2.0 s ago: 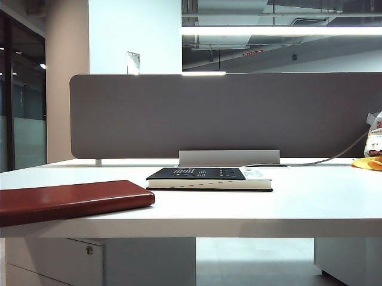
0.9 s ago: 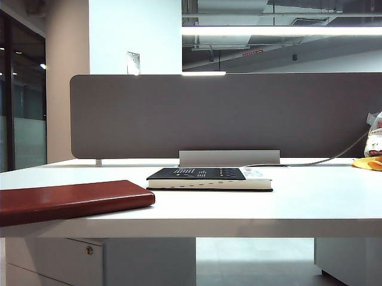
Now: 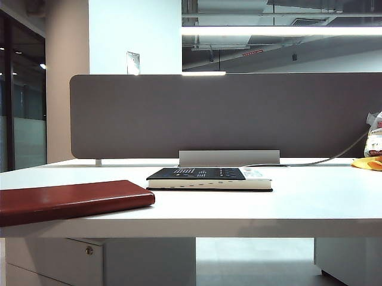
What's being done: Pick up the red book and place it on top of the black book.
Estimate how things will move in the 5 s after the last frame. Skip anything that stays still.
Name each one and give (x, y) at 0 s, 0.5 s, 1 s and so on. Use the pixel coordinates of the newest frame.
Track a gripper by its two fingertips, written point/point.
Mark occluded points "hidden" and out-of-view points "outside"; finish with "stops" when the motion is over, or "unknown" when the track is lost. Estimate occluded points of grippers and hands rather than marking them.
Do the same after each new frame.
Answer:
red book: (69, 201) (69, 201) (69, 201) (70, 200) (77, 192) (88, 184) (93, 177) (102, 163) (113, 157) (119, 149) (125, 128)
robot's left gripper: outside outside outside/(3, 208) outside/(1, 209) (2, 208)/(9, 199) (18, 190)/(22, 184) (27, 173)/(30, 167) (33, 154)/(36, 147) (41, 133)/(43, 127) (44, 123)/(46, 117) (52, 101)/(54, 95)

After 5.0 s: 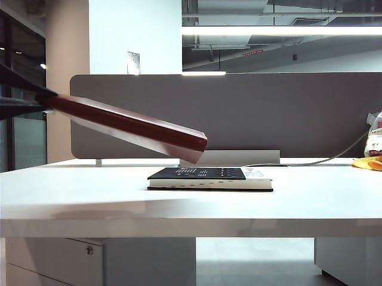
red book: (125, 126) (135, 134) (152, 126) (169, 123) (175, 115) (182, 107) (187, 124) (193, 132) (199, 140) (201, 153) (209, 156)
robot's left gripper: (53, 103)/(54, 96) (60, 104)/(61, 98) (90, 87)/(91, 81) (90, 95)/(91, 89) (95, 92)/(96, 86) (107, 87)/(107, 82) (122, 98)/(122, 94) (128, 121)/(128, 117) (139, 125)/(139, 121) (140, 144)/(141, 140) (151, 146)/(152, 142)

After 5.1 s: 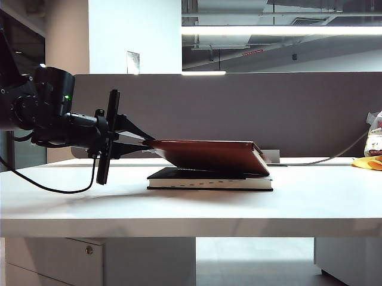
red book: (211, 156) (211, 160) (204, 157) (201, 155) (204, 156) (204, 159) (203, 165) (203, 168) stops
robot's left gripper: (152, 146)/(153, 142) (151, 153)/(151, 149) (149, 148)/(150, 144) (146, 145)/(146, 141) (149, 150)/(150, 146) (149, 150)/(150, 146) (147, 157)/(152, 138) (148, 150)/(152, 135) (152, 125)/(152, 125) (182, 146)/(182, 145) (191, 170)/(192, 169)

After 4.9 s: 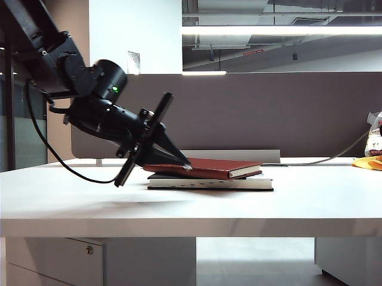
robot's left gripper: (189, 166)/(189, 165) (198, 151)/(199, 151) (192, 175)/(193, 175) (204, 174)/(205, 174) (220, 181)/(221, 181) (222, 187)/(223, 186) (227, 184)/(228, 183) (239, 183)/(240, 183) (240, 180)/(241, 179) (244, 176)/(245, 176) (250, 168)/(250, 168)

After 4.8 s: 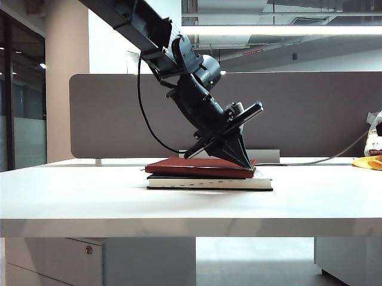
robot's left gripper: (249, 168)/(250, 167) (245, 176)/(246, 176) (253, 172)/(254, 172) (253, 177)/(254, 176) (250, 174)/(251, 174) (251, 170)/(252, 170) (260, 148)/(263, 146) (238, 127)/(240, 125) (212, 118)/(214, 116) (183, 86)/(185, 85) (168, 68)/(171, 67)

